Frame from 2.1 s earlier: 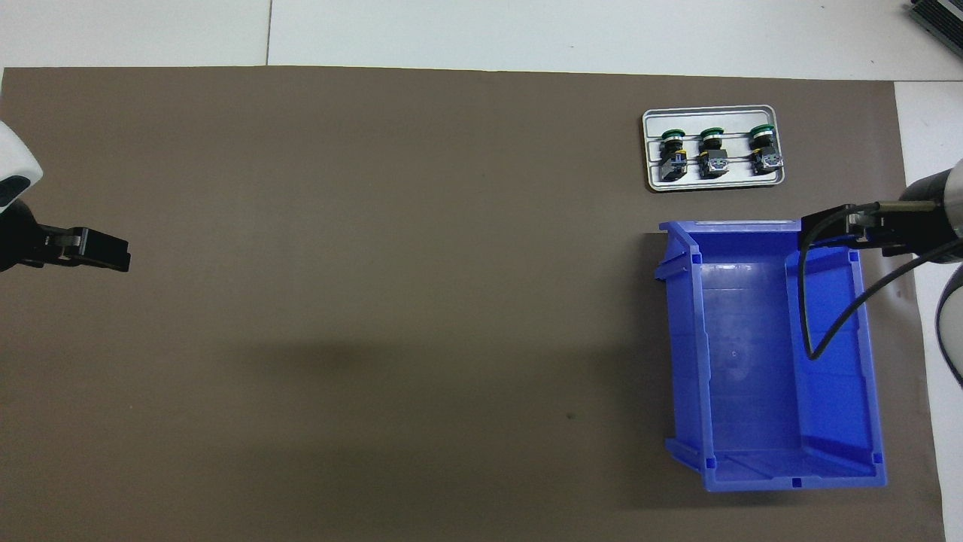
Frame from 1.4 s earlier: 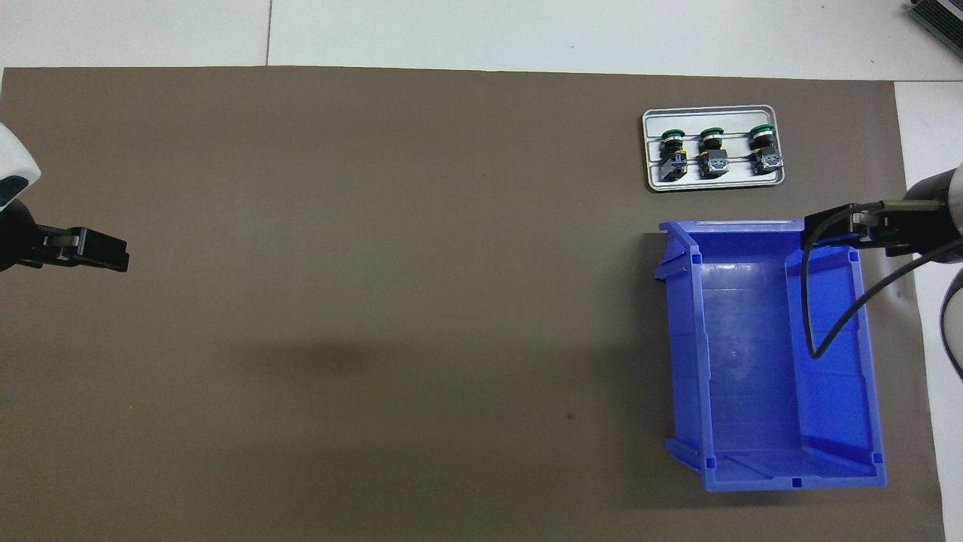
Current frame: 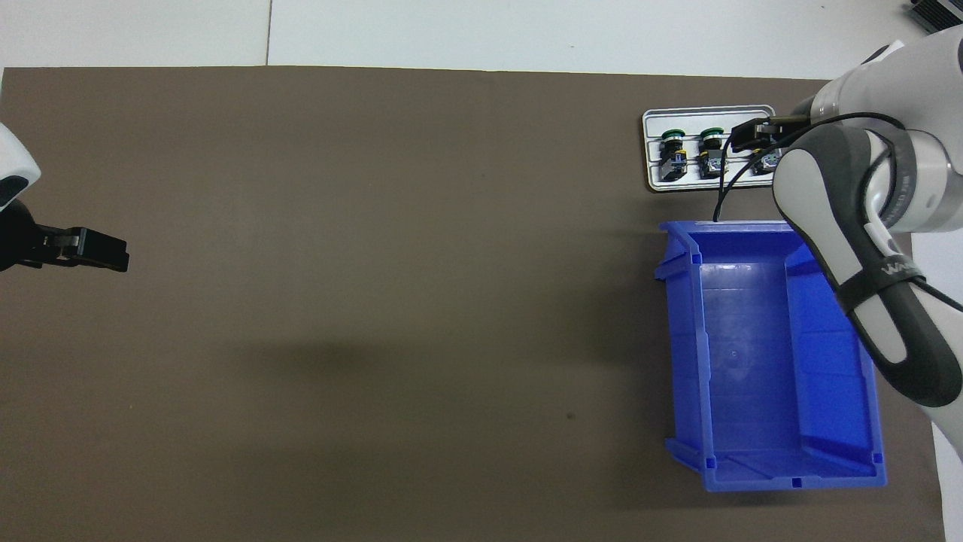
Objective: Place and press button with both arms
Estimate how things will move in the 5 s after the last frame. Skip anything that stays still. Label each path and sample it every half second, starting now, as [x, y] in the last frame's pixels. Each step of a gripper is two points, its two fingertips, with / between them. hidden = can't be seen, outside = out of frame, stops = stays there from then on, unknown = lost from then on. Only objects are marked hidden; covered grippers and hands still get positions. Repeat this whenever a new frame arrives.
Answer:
green push button: [712, 154] [712, 154] [712, 154] [716, 150] [731, 130] [658, 147] hidden hidden hidden hidden hidden
robot's left gripper: [120, 262]/[40, 258] [120, 262]/[40, 258] [122, 262]/[41, 258] [122, 261]/[41, 258] [122, 259]/[41, 260] [127, 260]/[46, 259] [138, 261]/[57, 259] [145, 261]/[65, 258] [156, 263]/[76, 256] [156, 278]/[92, 241] [173, 302]/[135, 245]
robot's right gripper: [794, 144]/[738, 143] [756, 138]/[707, 139] [745, 149]/[702, 149] [733, 158]/[703, 158] [747, 135]/[724, 131] [678, 154]/[657, 139] [553, 200]/[543, 176] [469, 252]/[467, 225] [423, 296]/[423, 272] [412, 301]/[413, 278] [412, 319]/[413, 276]

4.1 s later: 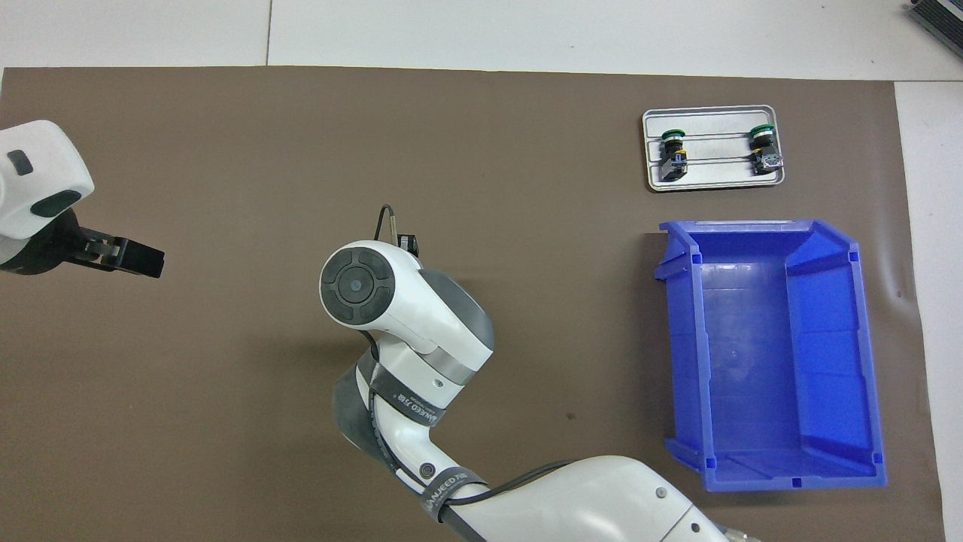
robot's left gripper: [155, 266]/[77, 252] [162, 279]/[106, 234] [177, 306]/[144, 247] [283, 300]/[265, 251] [353, 308]/[341, 259] [409, 323]/[402, 275] [427, 325]/[420, 284] [434, 330]/[427, 289] [435, 323]/[429, 283] stops
robot's right gripper: [415, 294]/[416, 270] [413, 305]/[413, 283] [409, 322]/[409, 270] [456, 304]/[452, 246] [568, 287]/[548, 227] [700, 281]/[658, 227] [804, 270]/[738, 237] [887, 255]/[806, 247] [901, 241]/[817, 243] [892, 240]/[808, 244] [889, 239]/[805, 242]

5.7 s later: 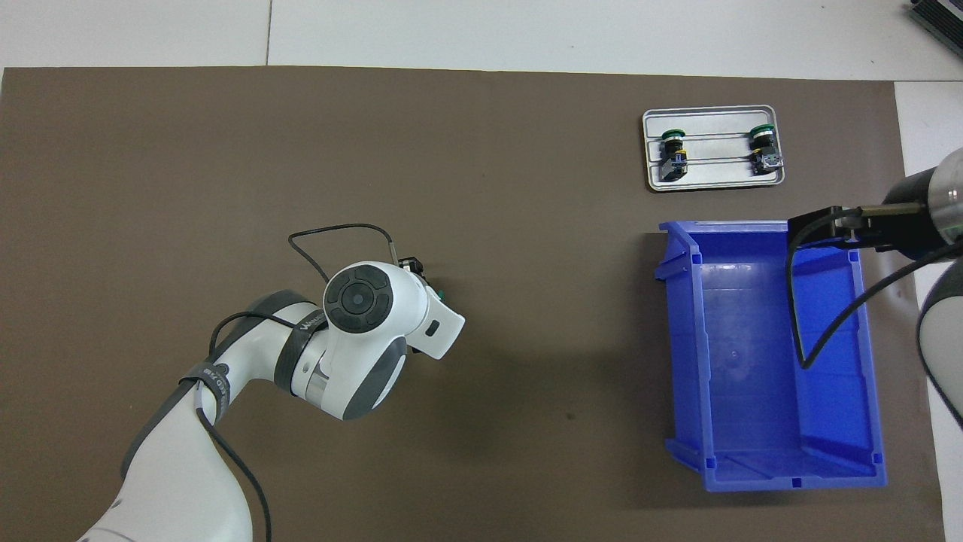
green push button: [420, 301] hidden hidden hidden hidden hidden hidden [231, 272] [191, 259] [187, 252] [230, 267]
robot's left gripper: [433, 324]/[425, 285] [436, 323]/[429, 287] [444, 332]/[438, 292] [444, 327]/[439, 296] [438, 318]/[433, 296] [408, 288]/[401, 267] [333, 265]/[324, 242] [245, 287]/[239, 264] [195, 269]/[189, 246] [203, 259]/[194, 238] [238, 271]/[227, 252]

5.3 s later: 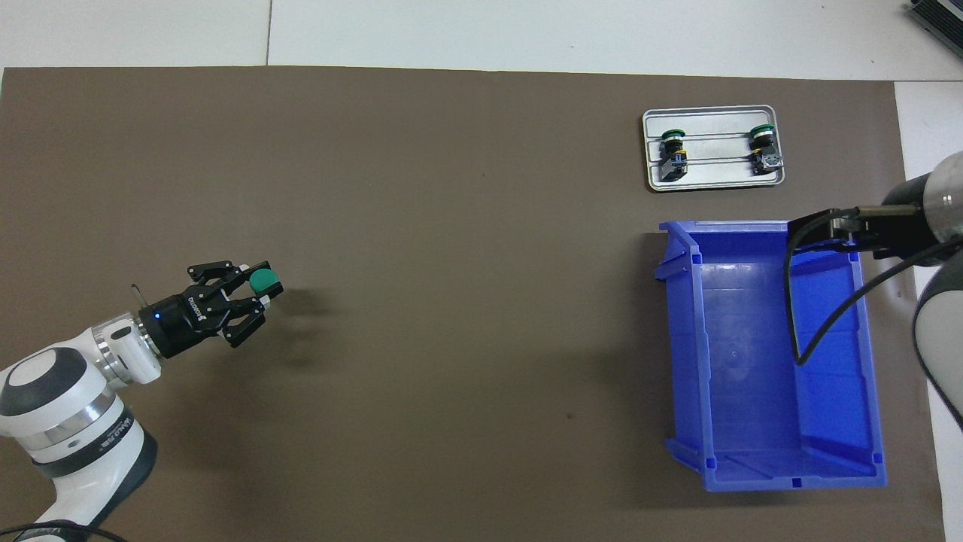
green push button: [265, 282] [303, 274] [321, 278] [339, 281] [352, 296] [357, 307] [357, 310] [355, 310] [348, 309] [341, 310] [341, 313]
robot's left gripper: [279, 283]/[267, 265] [320, 270]/[306, 255] [347, 276]/[332, 261] [354, 278]/[339, 263] [371, 293]/[356, 278] [372, 308]/[357, 292] [372, 308]/[358, 292] [372, 310]/[357, 294] [363, 313]/[343, 293] [362, 315]/[339, 292] [366, 321]/[342, 299]

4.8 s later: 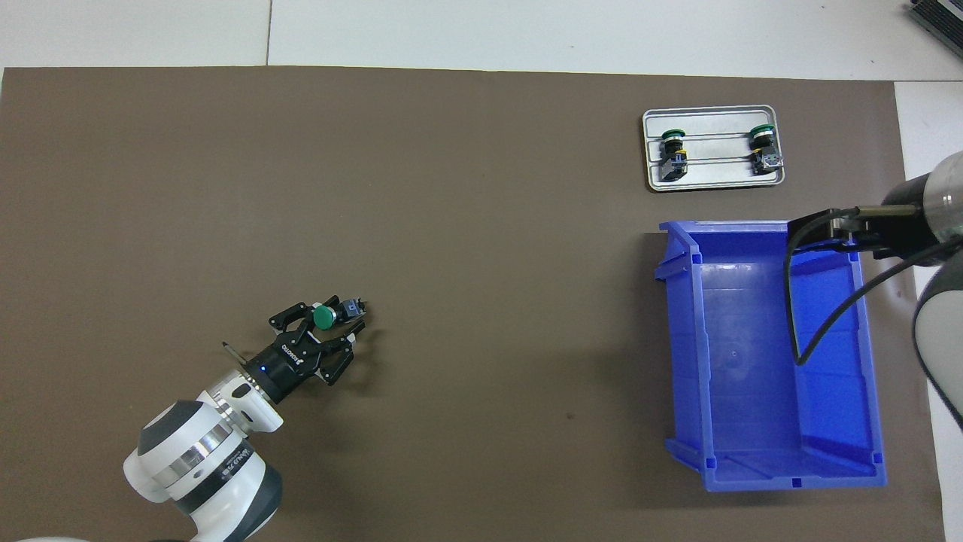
green push button: [339, 313] [344, 313] [358, 304] stops
robot's left gripper: [361, 319]/[337, 297] [368, 316]/[344, 294] [371, 310]/[346, 288] [368, 304]/[343, 282] [366, 284]/[339, 263] [362, 260]/[331, 243] [349, 207]/[316, 198] [282, 125]/[255, 129] [240, 73]/[220, 86] [190, 17]/[181, 43] outside/[162, 12]

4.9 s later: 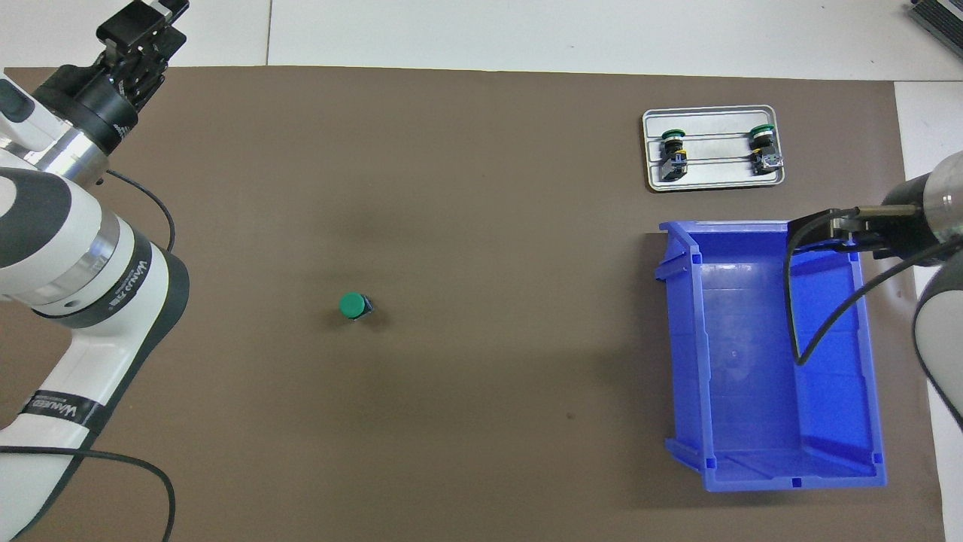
robot's left gripper: outside/[172, 25] outside outside outside/[261, 1] outside/[289, 3] [372, 43]/[330, 50] [311, 117]/[253, 102] [228, 180]/[164, 165] [173, 261]/[94, 262] [150, 275]/[69, 286] [241, 284]/[239, 284]

